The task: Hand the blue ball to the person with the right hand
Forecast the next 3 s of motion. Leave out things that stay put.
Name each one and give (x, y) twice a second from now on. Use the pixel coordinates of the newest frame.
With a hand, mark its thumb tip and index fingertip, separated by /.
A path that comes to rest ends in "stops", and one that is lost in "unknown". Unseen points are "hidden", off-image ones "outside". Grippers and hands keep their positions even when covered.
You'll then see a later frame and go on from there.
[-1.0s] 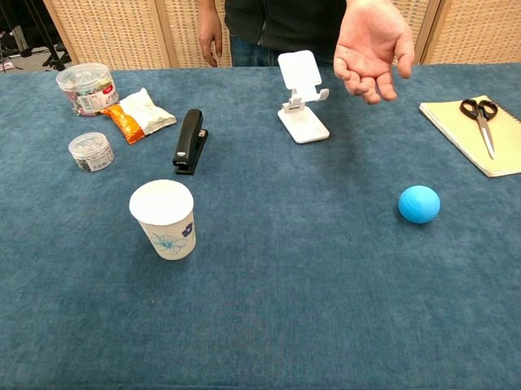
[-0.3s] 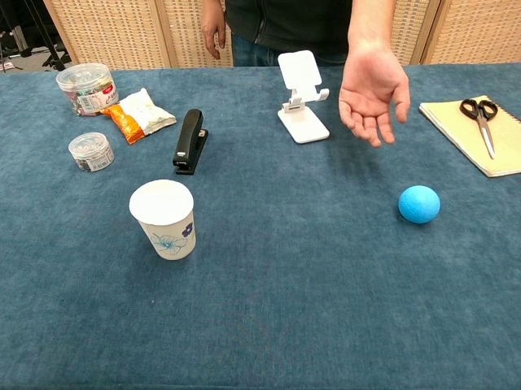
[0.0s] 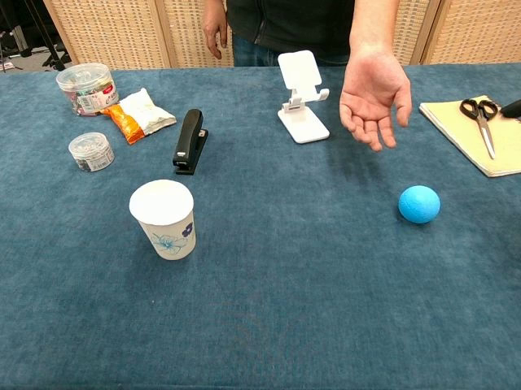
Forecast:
blue ball: (419, 204) (419, 204) (421, 206) (425, 180) (401, 91) (370, 103) (364, 104)
white and black robot hand: (519, 187)/(500, 111) (464, 232)/(430, 163) (423, 233)/(406, 191) (417, 203)/(409, 165) (393, 114)/(384, 68) (369, 118)/(350, 50) (395, 90)/(386, 17)
human hand on the right: (403, 125)/(392, 146) (400, 126)/(388, 147) (402, 128)/(392, 148) (404, 126)/(393, 146) (405, 123)/(393, 142) (394, 120)/(381, 133) (391, 116)/(380, 126)

